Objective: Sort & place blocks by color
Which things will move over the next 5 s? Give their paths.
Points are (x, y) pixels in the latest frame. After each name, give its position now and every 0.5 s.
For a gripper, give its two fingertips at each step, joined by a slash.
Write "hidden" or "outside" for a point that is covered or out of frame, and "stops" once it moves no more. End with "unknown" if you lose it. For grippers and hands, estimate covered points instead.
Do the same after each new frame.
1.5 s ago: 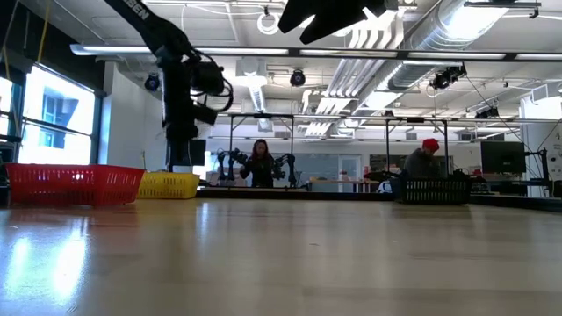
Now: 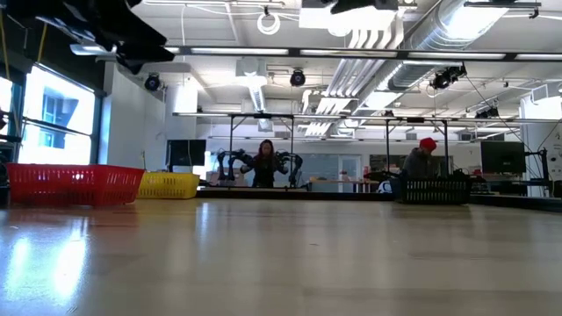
robot's left gripper: (175, 57)/(168, 44) (147, 53)/(137, 38) (137, 59)/(124, 44) (139, 73)/(127, 62) (141, 78)/(132, 69) stops
robot's right gripper: (320, 2)/(329, 12) (369, 45)/(376, 57) (400, 62)/(401, 77) (416, 68)/(415, 85) (417, 80)/(417, 98) (423, 120)/(425, 136) stops

